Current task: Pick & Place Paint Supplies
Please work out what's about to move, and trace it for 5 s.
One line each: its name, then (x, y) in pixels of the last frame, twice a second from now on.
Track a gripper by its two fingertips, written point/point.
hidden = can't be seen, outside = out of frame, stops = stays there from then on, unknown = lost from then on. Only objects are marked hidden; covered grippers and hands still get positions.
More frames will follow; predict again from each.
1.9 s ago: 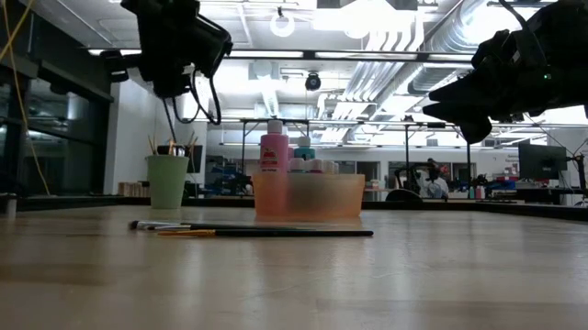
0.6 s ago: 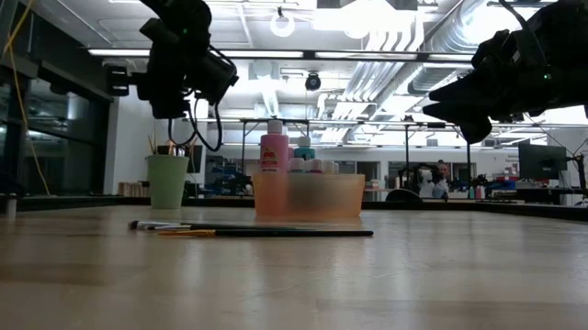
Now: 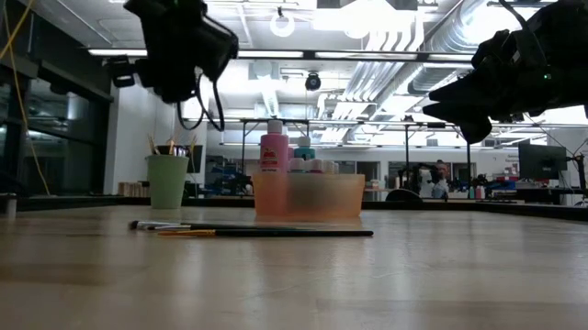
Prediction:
robot's left gripper: (175, 89)/(163, 90) (177, 54)/(168, 63) (181, 70)/(174, 77) (206, 58)/(201, 59) (164, 112)/(154, 107) (143, 180)/(129, 178) (151, 193)/(135, 193) (145, 210)/(127, 212) (144, 221)/(126, 223) (132, 224)/(127, 224) (126, 221)/(126, 221)
robot's right gripper: (428, 98)/(423, 110) (428, 98)/(423, 110) (428, 98)/(423, 110) (428, 98)/(423, 110) (428, 98)/(423, 110) (428, 100)/(423, 112) (429, 108)/(425, 119) (429, 108)/(425, 119) stops

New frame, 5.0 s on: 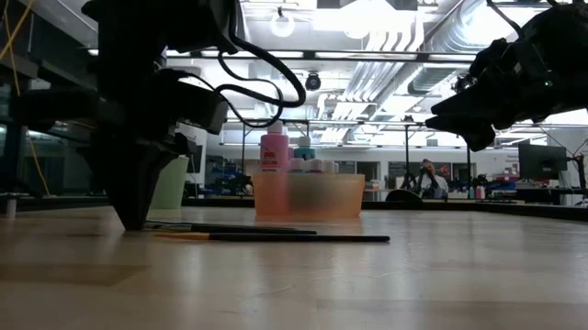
black paintbrush with wide dark bristles: (212, 225) (221, 139) (228, 119) (221, 114) (208, 81) (186, 99) (149, 134) (155, 138) (160, 162) (162, 171) (162, 171)
robot's left gripper: (126, 221)/(126, 221) (168, 132)/(168, 132) (189, 110)/(189, 110) (189, 101)/(189, 101) (180, 66)/(180, 66) (173, 70)/(173, 70) (147, 92)/(147, 92) (152, 93)/(152, 93) (158, 94)/(147, 95) (183, 72)/(170, 77) (204, 49)/(197, 59)

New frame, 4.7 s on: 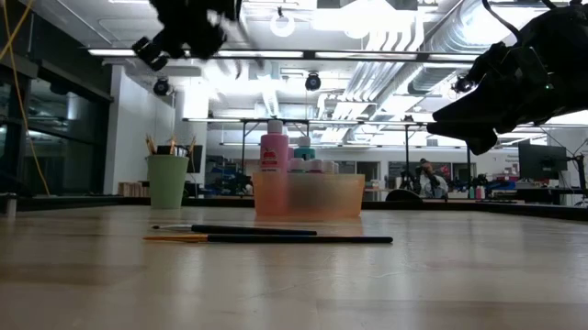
fine black paintbrush with silver ferrule: (234, 230) (234, 230) (234, 230) (234, 230) (234, 230) (234, 230) (234, 230) (234, 230) (239, 229) (236, 216) (233, 167)
robot's left gripper: (197, 51)/(186, 59) (183, 65)/(173, 67) (158, 105)/(137, 101) (154, 193)/(132, 195) (171, 207)/(152, 212) (172, 212)/(155, 212) (170, 221)/(153, 223) (168, 233)/(155, 235) (161, 235)/(160, 235) (155, 225)/(155, 225) (181, 159)/(181, 159)

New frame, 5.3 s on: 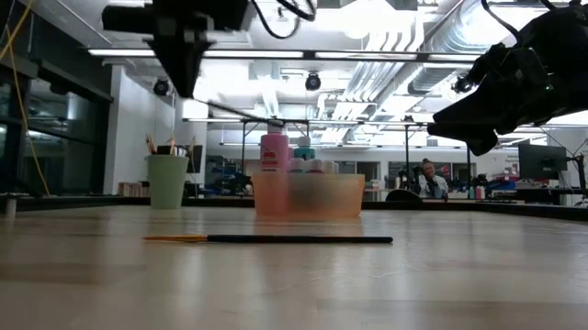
fine black paintbrush with silver ferrule: (232, 110) (239, 110) (231, 99) (220, 85) (206, 94) (189, 110) (172, 126) (162, 142) (163, 157) (164, 171) (164, 171)
robot's left gripper: (188, 97)/(188, 97) (202, 95)/(202, 95) (201, 90)/(201, 90) (197, 63)/(197, 63) (185, 76)/(185, 76) (158, 82)/(158, 82) (152, 90)/(152, 90) (158, 102)/(158, 102) (164, 101)/(154, 101) (185, 68)/(176, 73) (184, 70)/(179, 77)

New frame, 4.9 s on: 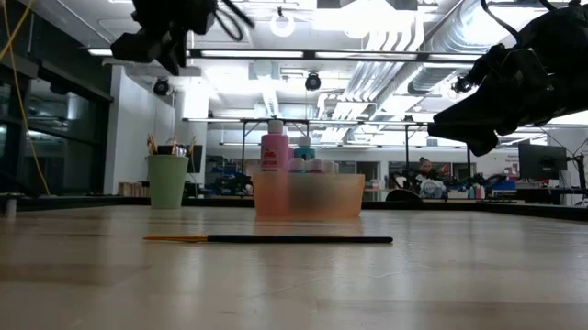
black paintbrush with gold ferrule: (268, 238) (268, 238) (268, 238) (268, 238) (268, 238) (268, 238) (268, 238) (268, 238) (268, 238) (270, 238) (256, 209)
robot's left gripper: (183, 67)/(178, 74) (183, 71)/(180, 72) (187, 94)/(183, 92) (164, 179)/(159, 177) (152, 194)/(143, 190) (159, 220)/(148, 220) (160, 230)/(152, 232) (153, 254)/(148, 257) (155, 254)/(150, 258) (157, 256)/(157, 257) (154, 213)/(154, 213)

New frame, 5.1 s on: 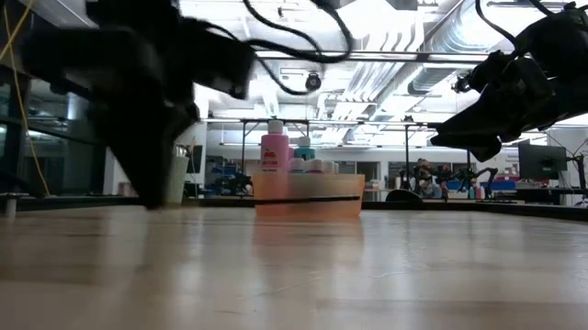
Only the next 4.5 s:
black paintbrush with gold ferrule: (253, 202) (198, 123) (222, 114) (226, 85) (221, 66) (216, 54) (204, 57) (173, 97) (152, 117) (153, 126)
robot's left gripper: (156, 195)/(156, 195) (136, 106)/(136, 106) (171, 98)/(171, 98) (182, 77)/(182, 77) (183, 61)/(183, 61) (177, 47)/(177, 47) (173, 43)/(173, 43) (152, 73)/(152, 73) (133, 84)/(133, 84) (141, 90)/(141, 90)

